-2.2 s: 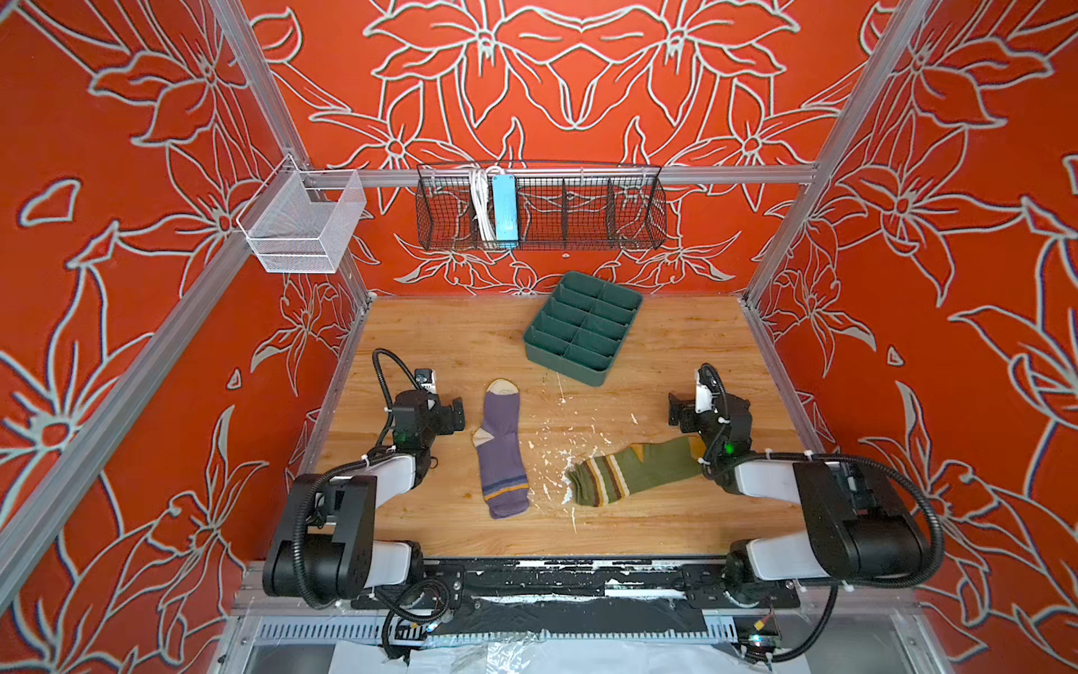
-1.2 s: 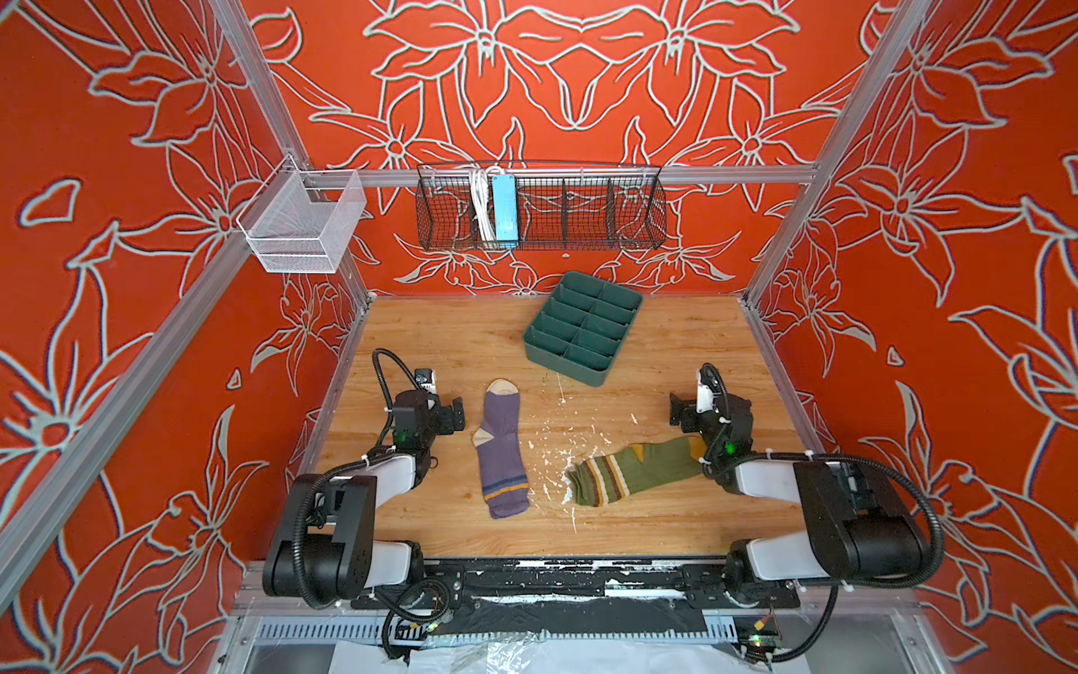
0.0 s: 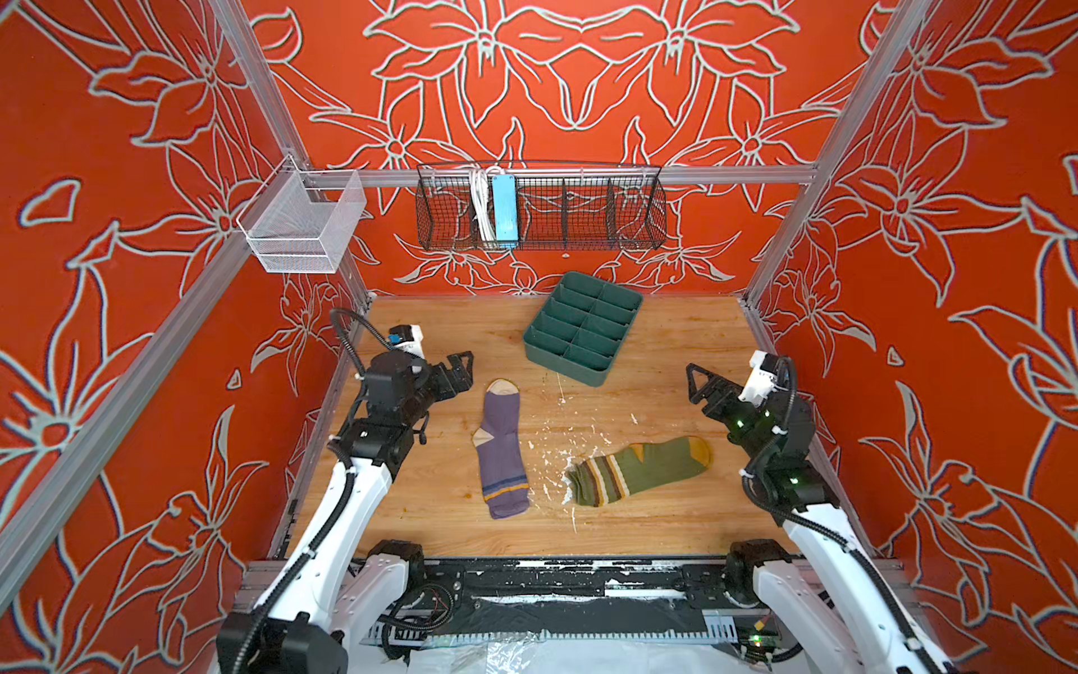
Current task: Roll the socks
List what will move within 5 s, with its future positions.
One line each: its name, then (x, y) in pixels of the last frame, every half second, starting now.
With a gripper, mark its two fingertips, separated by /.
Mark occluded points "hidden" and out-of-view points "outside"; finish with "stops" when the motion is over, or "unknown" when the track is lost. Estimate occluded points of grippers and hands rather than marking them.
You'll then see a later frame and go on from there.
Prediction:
purple sock: (500, 450) (500, 450) (500, 450) (500, 450) (500, 450) (500, 450) (506, 445) (519, 437) stops
green divided tray: (583, 327) (583, 327) (583, 327) (588, 332) (611, 345) (625, 354) stops
left gripper: (470, 354)/(472, 384) (508, 365)/(509, 395) (514, 368)/(516, 398) (515, 366)/(517, 397) (519, 372)/(520, 400) (525, 381)/(529, 406) (540, 377)/(546, 401) (558, 349)/(562, 376) (535, 347)/(532, 384) (498, 380)/(485, 427) (492, 389)/(480, 458)
right gripper: (689, 366)/(692, 401) (635, 350)/(633, 375) (613, 340)/(609, 361) (624, 337)/(620, 357) (652, 343)/(649, 364) (666, 349)/(664, 372) (664, 349)/(664, 376) (629, 367)/(636, 393) (569, 405)/(579, 430) (529, 432)/(539, 456) (540, 429)/(550, 451)

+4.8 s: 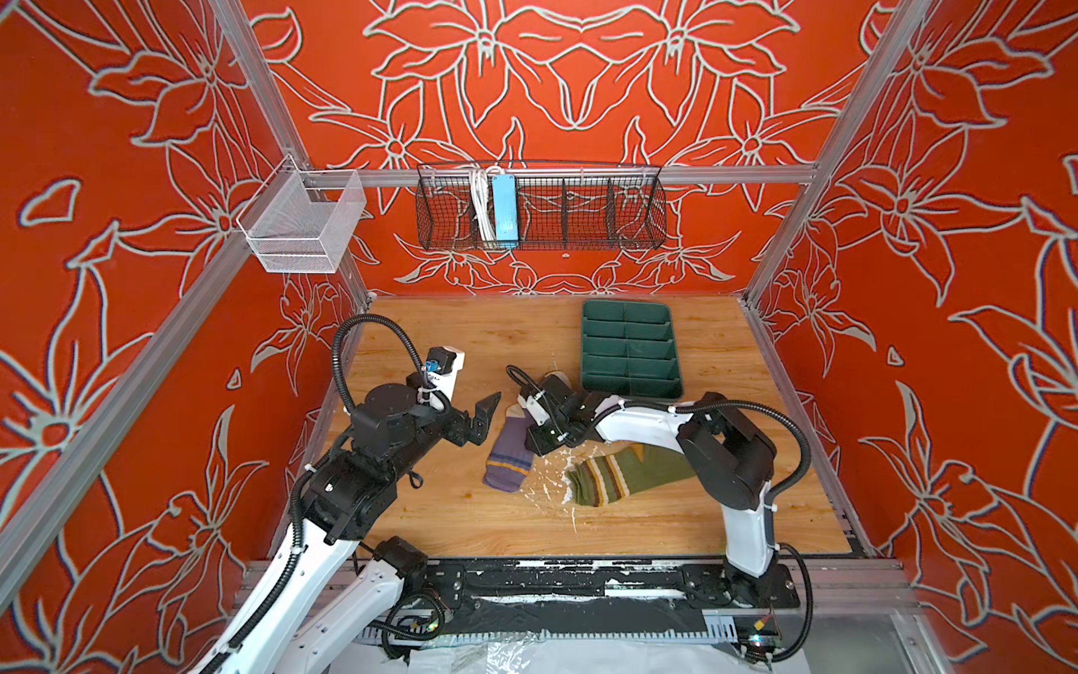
purple sock: (524, 431) (524, 431) (527, 431) (529, 431) (544, 434) (552, 433) stops
olive green striped sock: (638, 468) (638, 468) (638, 468) (638, 468) (639, 468) (642, 468) (648, 468) (670, 467) (680, 467) stops
left gripper: (500, 393)/(482, 443) (483, 386)/(478, 475) (482, 408)/(478, 492) (482, 413)/(478, 497) (496, 426)/(487, 507) (524, 452)/(509, 527) (530, 453)/(515, 528) (543, 461)/(529, 532) (554, 473)/(542, 532) (557, 481)/(545, 523) (560, 476)/(549, 504)
right gripper: (527, 431)/(537, 453) (554, 426)/(564, 448) (522, 438)/(536, 459) (510, 444)/(525, 466) (540, 448)/(557, 464) (571, 432)/(589, 449) (610, 460)/(621, 481) (642, 440)/(655, 461) (633, 420)/(653, 443) stops

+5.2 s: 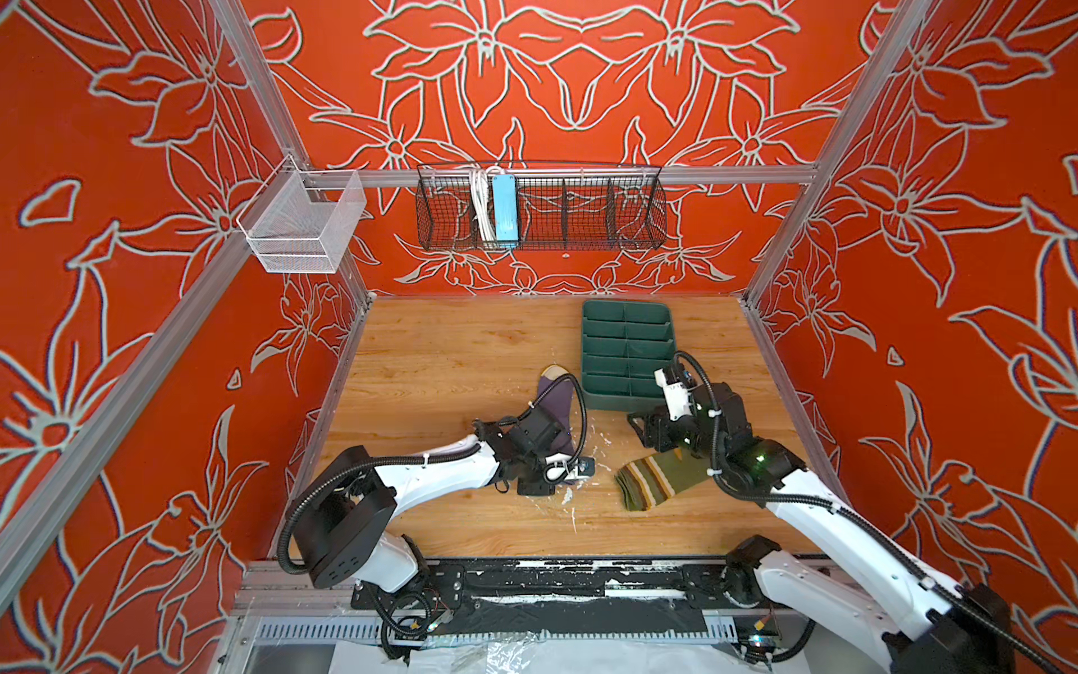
left gripper: (561, 470)/(551, 494) (558, 448)/(549, 465) (558, 452)/(551, 470) (558, 452)/(551, 470) (553, 452)/(544, 475) (523, 425)/(524, 466) (498, 400)/(498, 467) (529, 460)/(504, 531) (552, 490)/(534, 544) (564, 482)/(554, 525) (570, 477)/(562, 517)
right gripper: (627, 416)/(645, 447) (627, 467)/(653, 500) (590, 494)/(610, 521) (567, 477)/(586, 501) (559, 475)/(577, 497) (554, 475)/(572, 494) (550, 471)/(567, 490) (550, 469)/(564, 489) stops

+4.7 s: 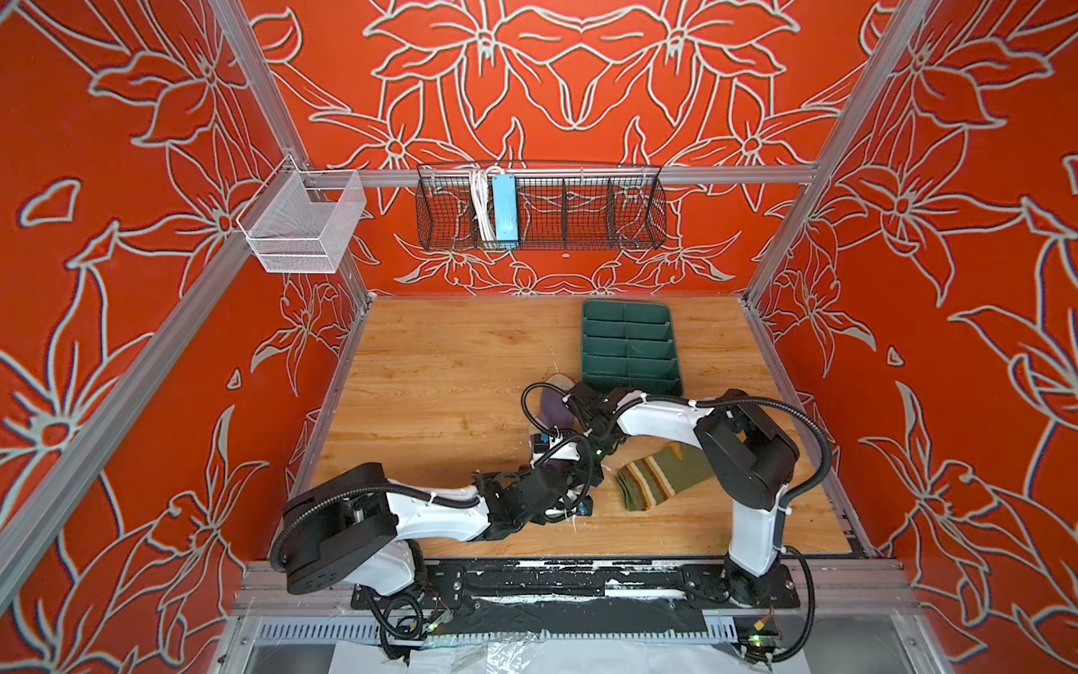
left gripper: (568, 477)/(561, 516) (571, 476)/(562, 514) (570, 474)/(561, 497) (568, 476)/(560, 493) (568, 477)/(559, 495) (566, 477)/(558, 495) (558, 462)/(549, 485) (503, 402)/(507, 460) (517, 429)/(507, 497) (551, 476)/(532, 531) (568, 481)/(557, 525)
right gripper: (552, 467)/(568, 487) (567, 456)/(582, 479) (617, 422)/(638, 456) (614, 450)/(638, 500) (578, 494)/(596, 537) (559, 503)/(573, 534) (555, 501)/(568, 527) (550, 488)/(566, 508) (553, 479)/(568, 497) (555, 471)/(569, 490) (555, 467)/(569, 487)

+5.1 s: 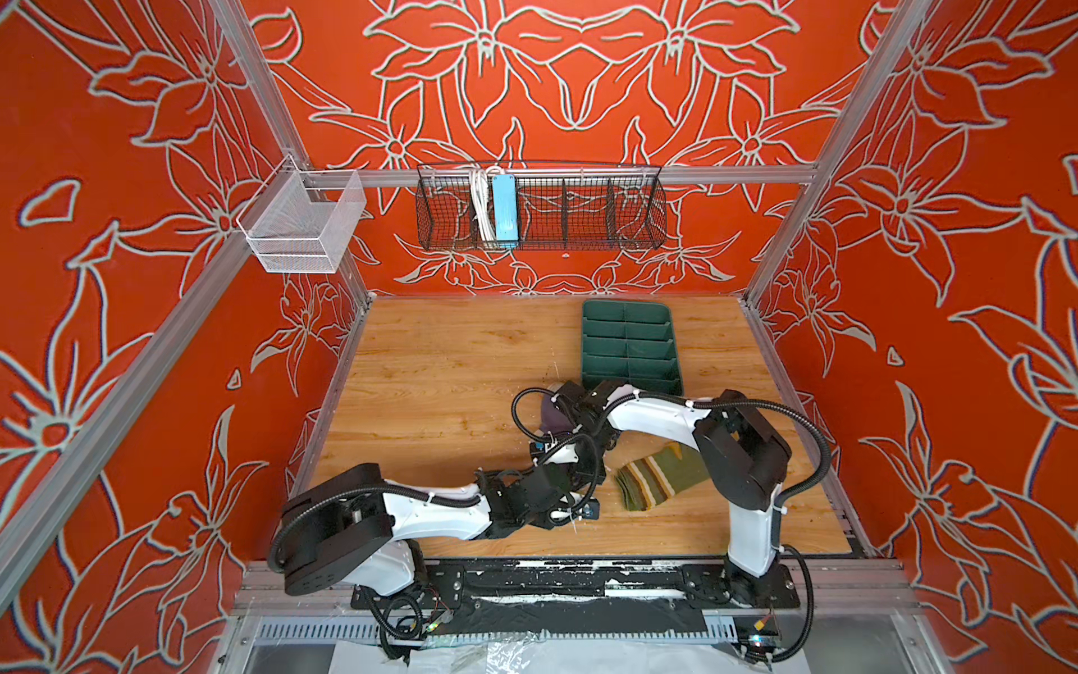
left gripper: (571, 480)/(561, 522) (581, 475)/(569, 517) (573, 474)/(562, 511) (556, 475)/(547, 494) (554, 477)/(546, 497) (554, 477)/(546, 497) (547, 465)/(537, 487) (499, 376)/(520, 425) (495, 386)/(494, 468) (528, 458)/(513, 519) (556, 482)/(542, 527)
right gripper: (554, 467)/(569, 487) (558, 462)/(573, 482) (590, 448)/(607, 476) (600, 455)/(625, 500) (561, 502)/(578, 531) (539, 494)/(554, 517) (537, 494)/(552, 516) (534, 490)/(551, 511) (531, 479)/(551, 495) (537, 469)/(556, 487) (539, 464)/(558, 484)

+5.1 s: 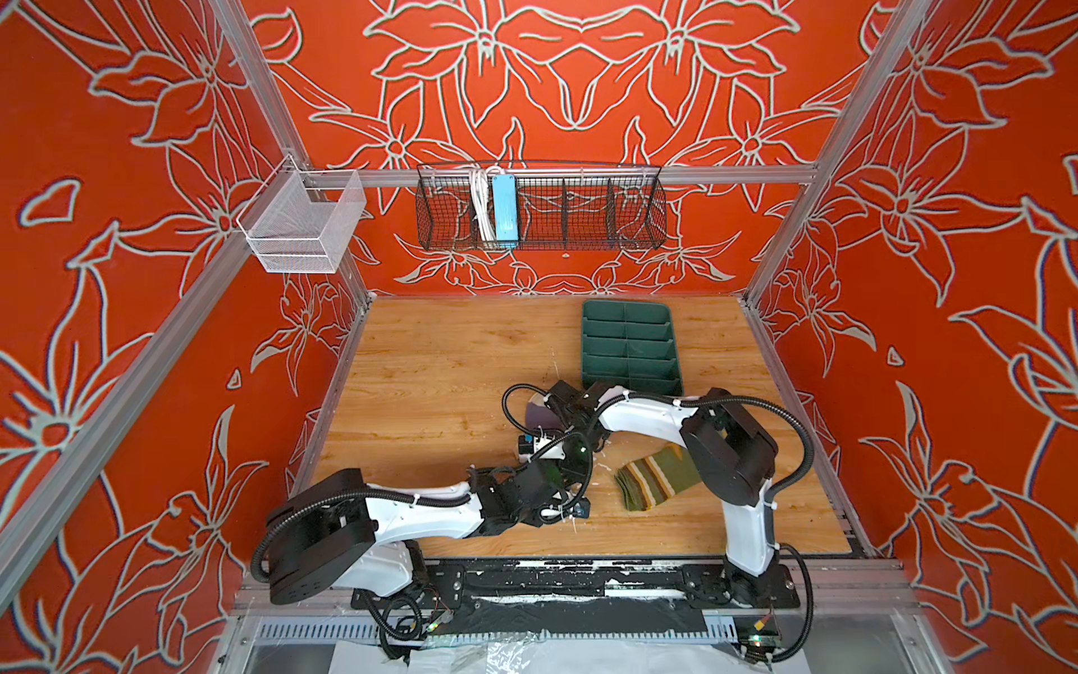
left gripper: (561, 480)/(549, 522) (569, 477)/(559, 519) (564, 478)/(552, 518) (548, 480)/(534, 511) (550, 472)/(541, 491) (556, 469)/(547, 487) (558, 467)/(549, 485) (558, 467)/(549, 485) (554, 464)/(545, 485) (530, 443)/(519, 482) (487, 402)/(472, 482)
right gripper: (539, 463)/(558, 484) (549, 462)/(566, 482) (591, 439)/(609, 465) (621, 414)/(651, 457) (610, 448)/(637, 493) (567, 498)/(584, 539) (549, 503)/(562, 532) (544, 492)/(558, 515) (537, 490)/(552, 512) (538, 486)/(553, 506) (539, 474)/(557, 492)

